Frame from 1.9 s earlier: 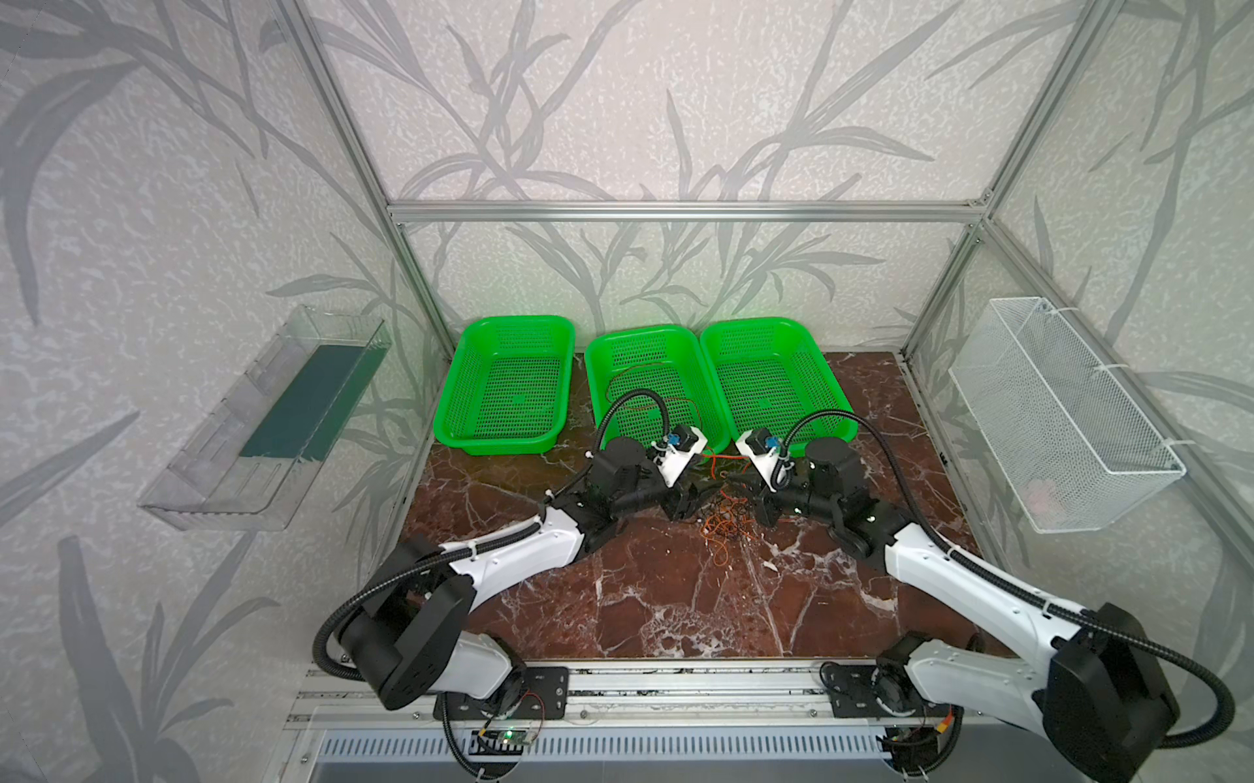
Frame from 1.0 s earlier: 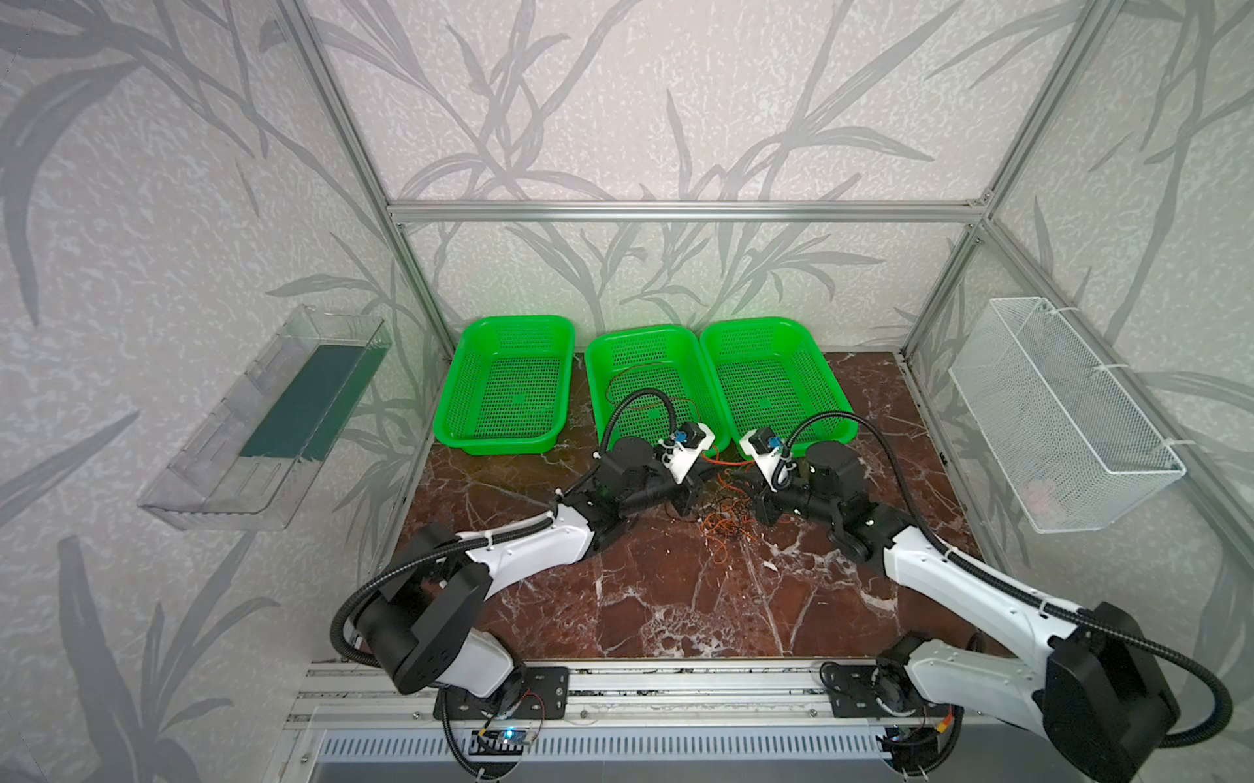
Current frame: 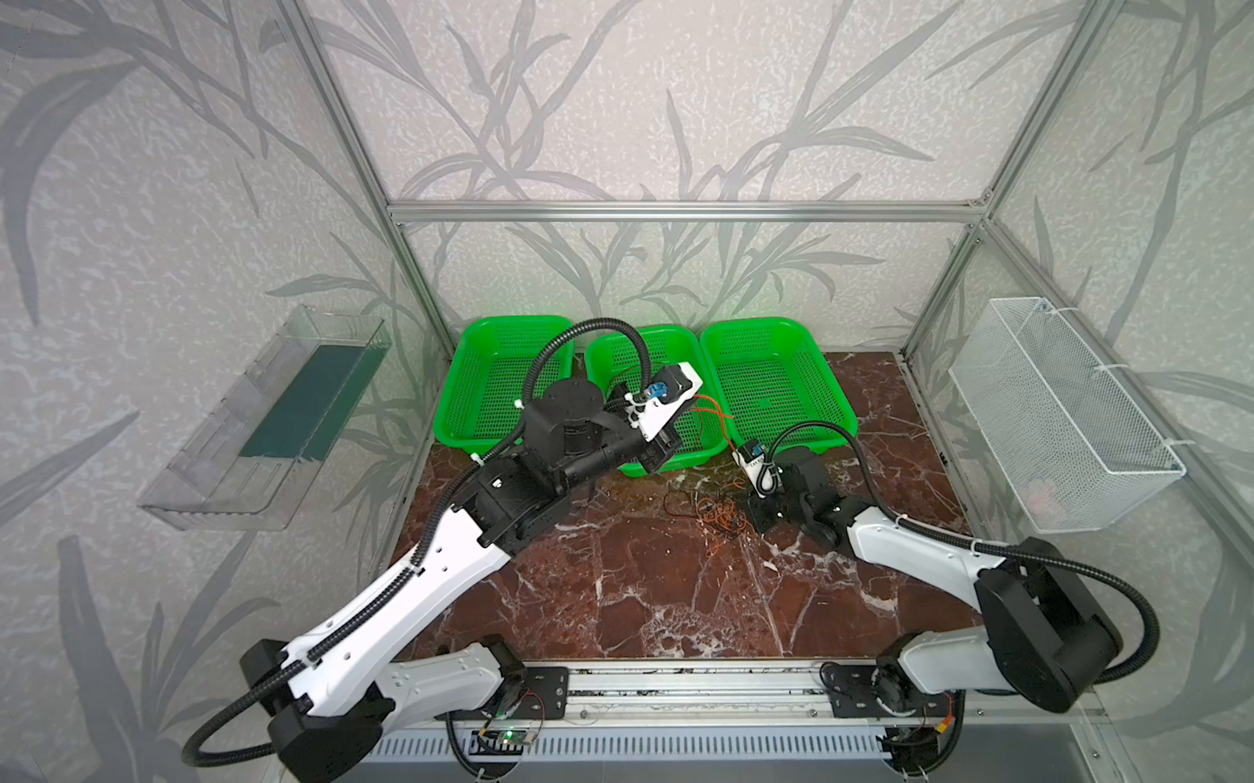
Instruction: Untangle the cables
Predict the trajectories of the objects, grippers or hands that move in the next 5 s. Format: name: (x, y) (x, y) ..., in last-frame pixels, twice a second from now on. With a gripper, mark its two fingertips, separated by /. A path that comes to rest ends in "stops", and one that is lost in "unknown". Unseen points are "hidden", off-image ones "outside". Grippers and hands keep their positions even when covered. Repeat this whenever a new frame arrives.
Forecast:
red cable: (721, 435) (678, 388) (657, 368) (653, 372) (650, 383) (647, 393) (649, 407) (652, 420) (651, 423) (649, 423) (647, 405)
left gripper: (698, 397)/(694, 407) (625, 316)/(621, 326) (603, 289)/(599, 297) (606, 311)/(602, 318) (603, 342)/(599, 350) (600, 374)/(596, 382) (608, 394)/(605, 402) (617, 415)/(613, 423) (620, 420)/(616, 428) (621, 422)/(617, 430) (621, 404)/(617, 416)
right gripper: (741, 501)/(745, 511) (741, 503)/(745, 512) (741, 497)/(745, 509) (733, 478)/(737, 491) (720, 452)/(724, 464) (707, 427)/(711, 437) (700, 437)/(705, 447) (693, 448)/(699, 458) (684, 462)/(690, 471) (674, 476)/(680, 486) (685, 446)/(691, 457)

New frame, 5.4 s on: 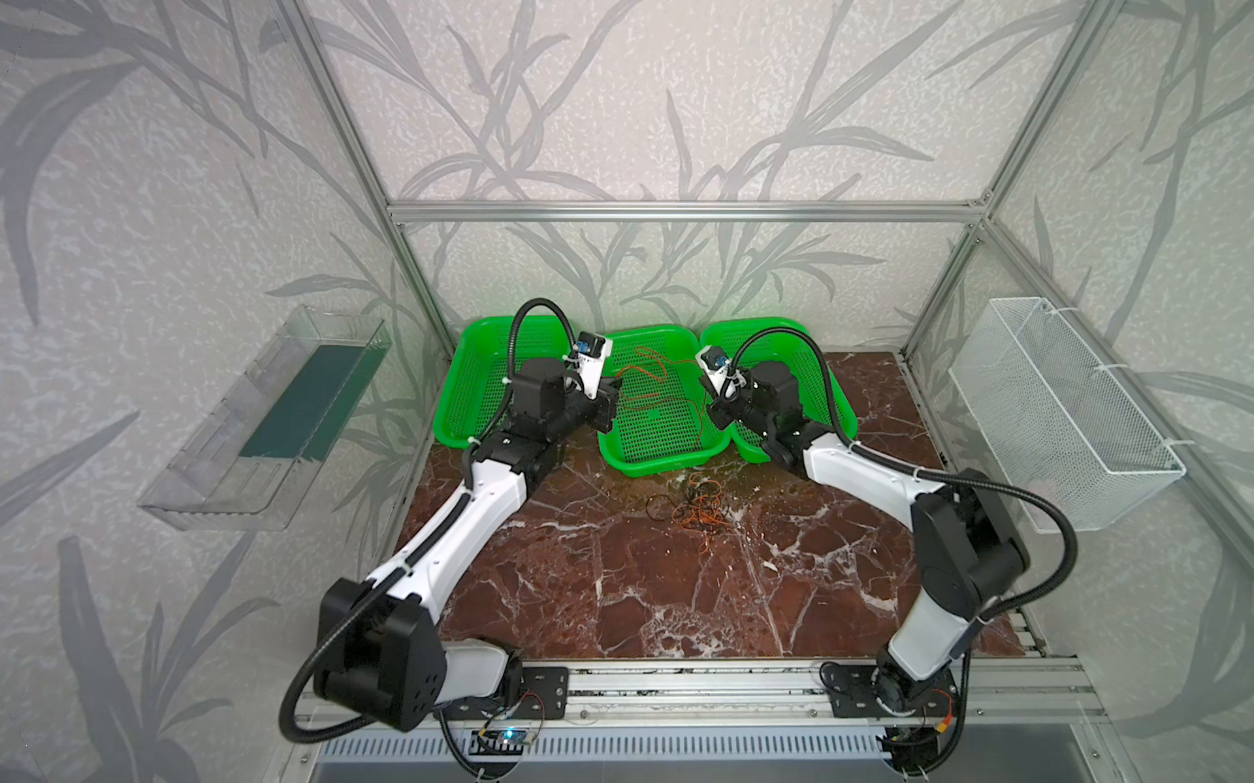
left gripper: (621, 380)/(617, 395) (630, 395)/(625, 409) (639, 411)/(632, 423) (651, 444)/(642, 458) (659, 480)/(649, 496) (663, 498)/(652, 512) (669, 504)/(659, 516) (671, 502)/(662, 513) (673, 500)/(665, 510) (679, 490)/(672, 500) (688, 474)/(683, 484)
right gripper: (705, 399)/(711, 411) (698, 394)/(706, 408) (691, 390)/(700, 405) (704, 439)/(714, 454) (716, 491)/(726, 505) (709, 491)/(718, 504) (709, 486)/(717, 499) (709, 477)/(717, 489) stops

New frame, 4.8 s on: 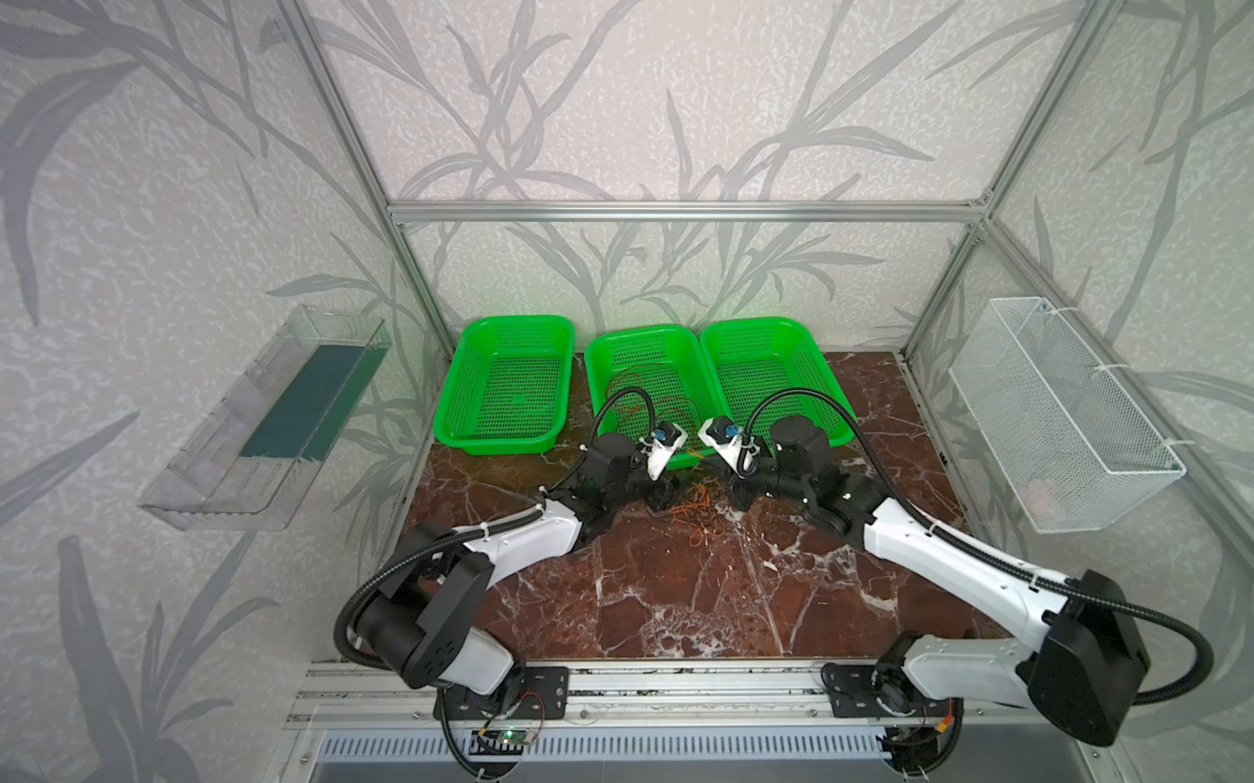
orange cable: (694, 499) (692, 498) (696, 499) (690, 509) (686, 542) (678, 538) (684, 507) (689, 496) stops
left gripper: (684, 482)/(678, 491) (691, 466)/(687, 476) (688, 466)/(684, 476) (692, 493)/(686, 503) (696, 476)/(692, 485) (703, 448)/(699, 456) (709, 409)/(705, 419) (717, 399)/(714, 407) (718, 398)/(714, 406) (716, 401)/(712, 409) (698, 421)/(694, 429)
right gripper: (713, 472)/(721, 484) (715, 472)/(722, 484) (731, 484)/(739, 495) (711, 497)/(719, 509) (690, 513)/(699, 523) (694, 509)/(701, 521) (729, 487)/(739, 501) (714, 478)/(724, 493) (703, 470)/(713, 485) (698, 462)/(706, 475) (709, 449)/(715, 459)

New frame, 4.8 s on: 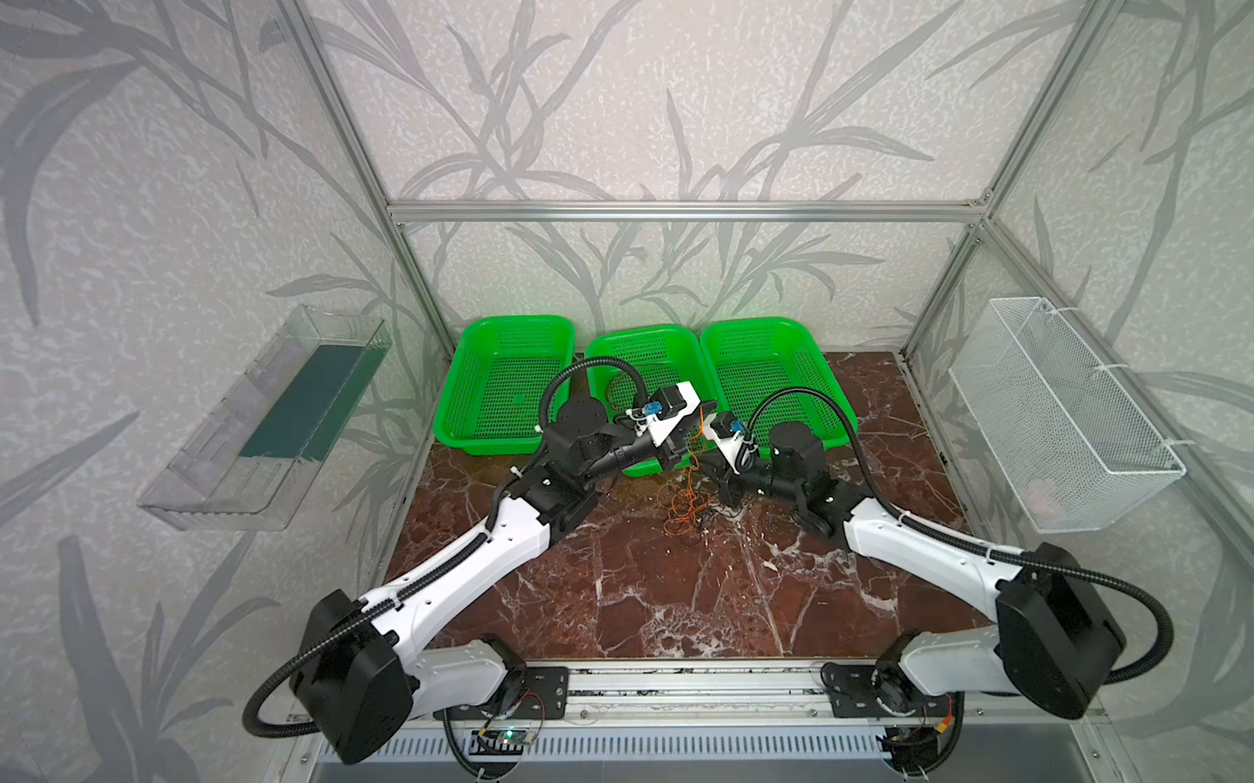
orange cable: (688, 493) (703, 479) (711, 482) (719, 482) (719, 482) (719, 478) (721, 476) (729, 480) (747, 480) (729, 478) (725, 470)
black cable: (703, 503) (717, 494) (721, 495) (723, 497) (723, 497) (725, 497) (727, 497) (733, 501) (747, 503) (733, 501) (729, 501)
left gripper: (713, 403)/(709, 411) (675, 447)/(671, 456) (668, 476)/(652, 501) (666, 512)/(649, 533) (683, 535)/(661, 553) (687, 491)/(675, 505) (646, 489)/(639, 501) (631, 487)/(625, 497) (613, 480)/(607, 491) (666, 476)/(652, 497) (699, 478)/(684, 499)
right gripper: (698, 456)/(703, 468) (727, 438)/(731, 446) (735, 437)/(739, 444) (737, 438)/(741, 446) (739, 435)/(743, 443) (737, 431)/(741, 439) (749, 438)/(753, 446) (762, 438)/(766, 446) (772, 440)/(776, 448) (760, 433)/(764, 440) (752, 423)/(756, 431)

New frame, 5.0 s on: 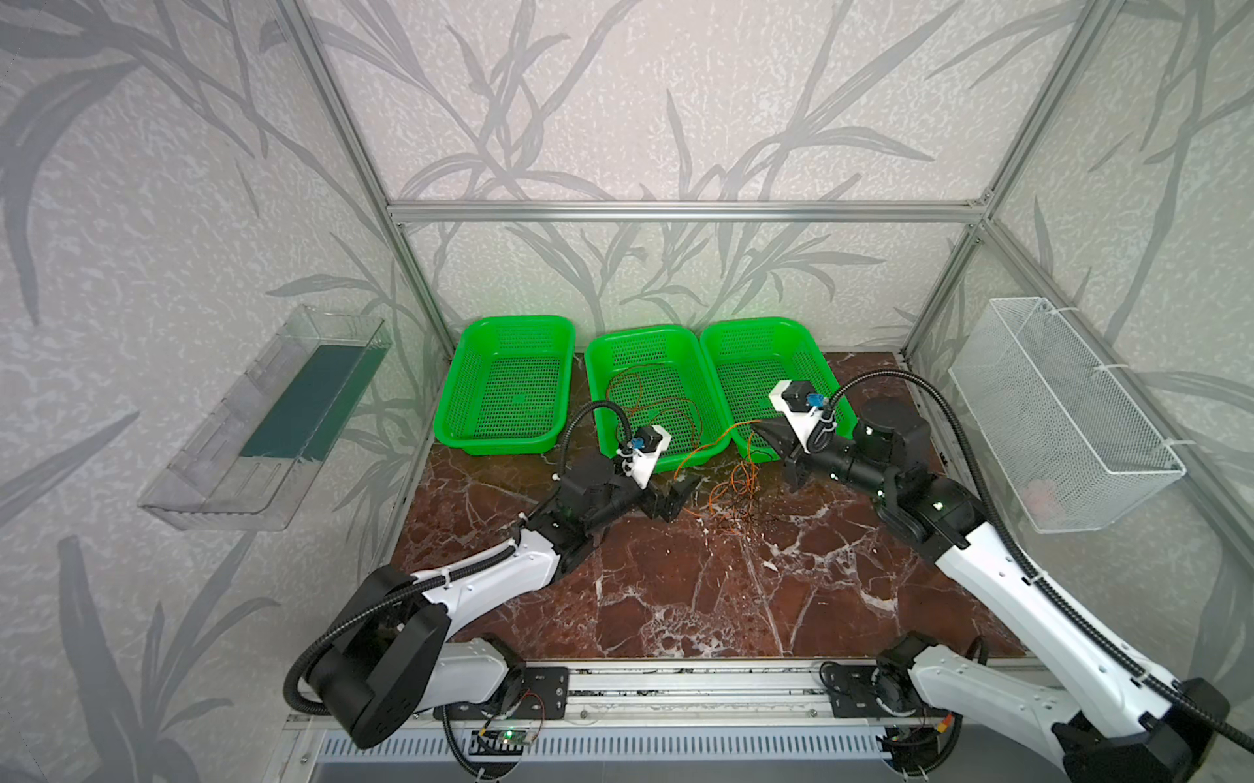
orange cable: (725, 470) (723, 468) (725, 461) (716, 473) (722, 466) (724, 468) (729, 468) (733, 466) (705, 511) (697, 510) (692, 509)
left gripper: (699, 478)/(684, 499) (698, 468)/(687, 488) (666, 475)/(660, 489) (640, 476)/(635, 488) (634, 481)/(628, 492) (623, 491)/(617, 501) (621, 493)/(615, 503) (619, 489)/(613, 499) (611, 476)/(605, 487) (631, 476)/(625, 487) (643, 473)/(637, 484)
right gripper: (752, 423)/(756, 431) (749, 425)/(753, 432) (770, 417)/(774, 425) (794, 466)/(800, 476) (798, 468)/(804, 478) (804, 465)/(810, 474) (809, 464)/(815, 474) (821, 460)/(827, 470) (797, 470)/(807, 485) (714, 506)/(726, 520) (665, 528)/(678, 539)

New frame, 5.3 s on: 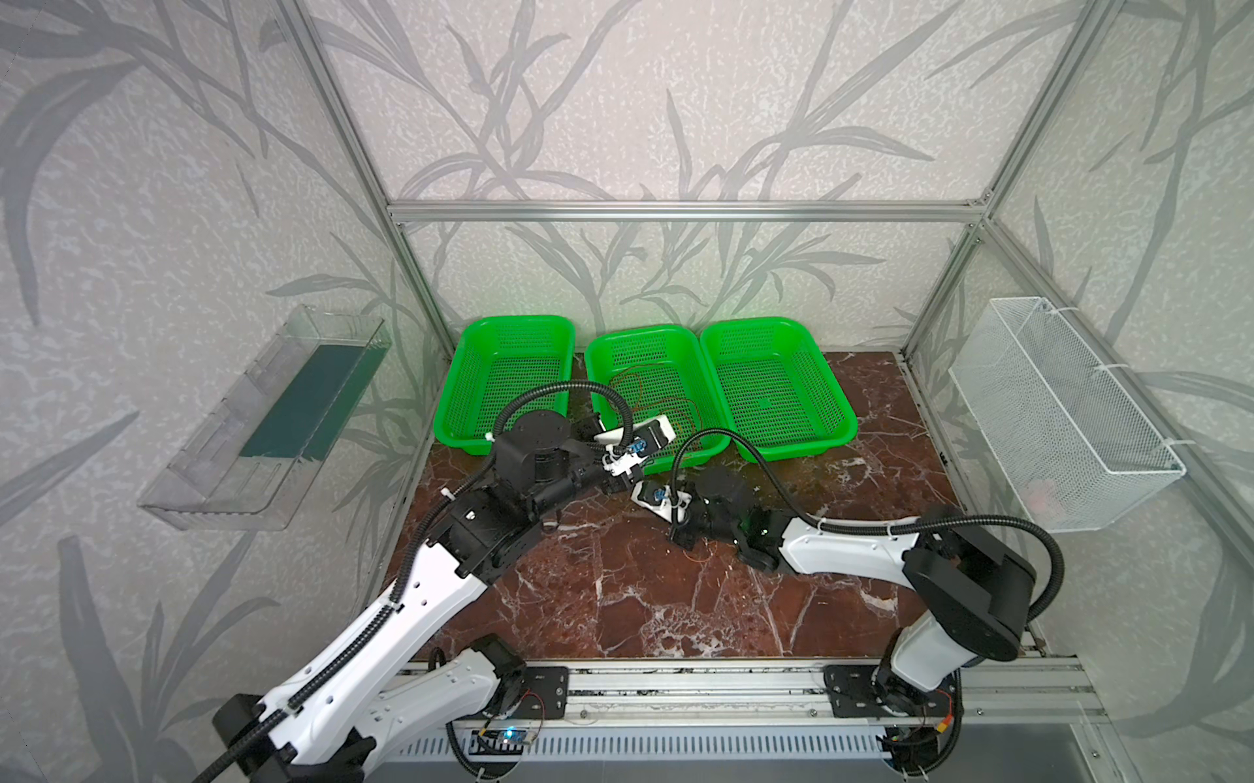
orange cable: (692, 509) (692, 509) (692, 509) (679, 491) (680, 491) (681, 492) (681, 483) (692, 485) (705, 509) stops
left gripper: (643, 468)/(637, 480) (642, 462)/(636, 473) (641, 460)/(635, 472) (620, 443)/(614, 455) (613, 445)/(607, 457) (613, 445)/(607, 457) (603, 460)/(596, 472) (598, 486)/(591, 504) (634, 493)/(625, 517) (705, 503)/(690, 519) (717, 493)/(707, 507)
right gripper: (666, 527)/(678, 538) (685, 539)/(697, 550) (668, 525)/(680, 536) (705, 530)/(717, 542) (711, 526)/(723, 538) (694, 509)/(705, 522) (698, 493)/(709, 504) (717, 480)/(725, 491) stops

